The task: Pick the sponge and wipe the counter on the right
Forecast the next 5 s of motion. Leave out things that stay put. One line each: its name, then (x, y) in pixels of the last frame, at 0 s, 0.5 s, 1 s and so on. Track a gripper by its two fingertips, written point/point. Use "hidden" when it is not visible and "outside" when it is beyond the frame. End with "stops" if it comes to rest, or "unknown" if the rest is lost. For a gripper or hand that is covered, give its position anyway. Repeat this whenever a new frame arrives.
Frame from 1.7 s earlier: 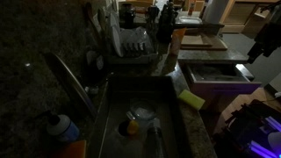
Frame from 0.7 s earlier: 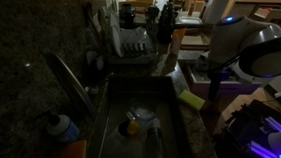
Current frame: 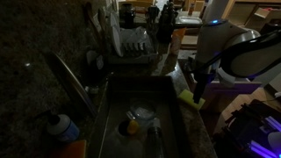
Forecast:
yellow sponge: (191, 100) (191, 100) (191, 100) (191, 99) (191, 90) (204, 67) (233, 47) (247, 40) (237, 40) (224, 40) (223, 43)
gripper: (200, 91)/(196, 102) (193, 91)/(187, 99) (198, 98)/(193, 107) (196, 100)/(192, 106) (194, 92)/(192, 95) (204, 70)/(202, 71) (235, 50)/(232, 50) (249, 44)/(246, 43) (238, 36)/(235, 34) (227, 46)/(225, 45) (225, 48)/(223, 47)

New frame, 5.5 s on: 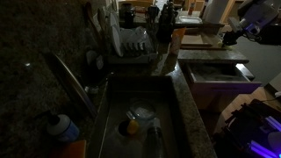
yellow sponge: (223, 45) (222, 49) (227, 52) (232, 54) (232, 55) (221, 55) (208, 58) (199, 57) (200, 50) (203, 49) (209, 54)
gripper: (222, 48)/(221, 46) (220, 50)/(219, 49) (225, 54)/(223, 53) (231, 55)/(230, 54) (230, 56)/(228, 55) (221, 57)/(219, 56) (208, 60)/(205, 59) (196, 62)/(194, 61) (201, 54)/(199, 53) (202, 53)/(200, 51) (206, 55)/(205, 54)

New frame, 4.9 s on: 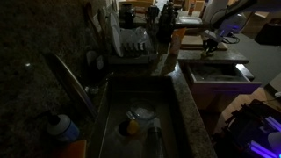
yellow sponge: (207, 54) (220, 54) (241, 55) (232, 52) (221, 53) (211, 54) (200, 55) (203, 55) (215, 55) (234, 55) (240, 54)
gripper: (206, 55)/(204, 54) (217, 55)/(216, 53) (237, 55)/(236, 54) (227, 53)/(226, 52) (218, 54)/(217, 53) (202, 55)/(201, 54) (195, 57)/(193, 55) (199, 57)/(197, 56) (211, 57)/(209, 56) (234, 56)/(233, 55) (241, 55)/(241, 54)

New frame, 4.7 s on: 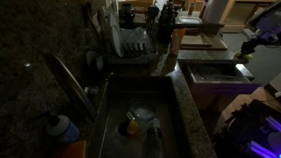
yellow sponge: (244, 56) (237, 53) (229, 53) (215, 54) (207, 54) (203, 55) (209, 48) (212, 46) (212, 65) (225, 72) (228, 72)
gripper: (241, 57)/(240, 56) (236, 53)/(235, 51) (225, 55)/(224, 53) (212, 55)/(211, 54) (204, 56)/(202, 55) (202, 57)/(200, 55) (208, 51)/(206, 50) (212, 48)/(210, 47) (212, 67)/(209, 66) (223, 76)/(220, 76) (230, 77)/(227, 77)

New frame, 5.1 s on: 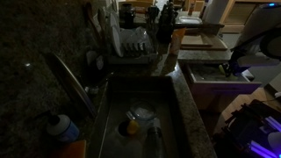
yellow sponge: (228, 72) (220, 89) (211, 107) (213, 98) (203, 101) (197, 101) (191, 102) (188, 102) (188, 101) stops
gripper: (230, 77)/(227, 77) (213, 100)/(210, 101) (216, 110)/(214, 113) (217, 101)/(216, 104) (207, 103)/(206, 105) (193, 105)/(192, 108) (191, 106)/(189, 108) (191, 106)/(189, 108) (192, 106)/(189, 107) (195, 102)/(188, 104) (199, 100)/(186, 104)

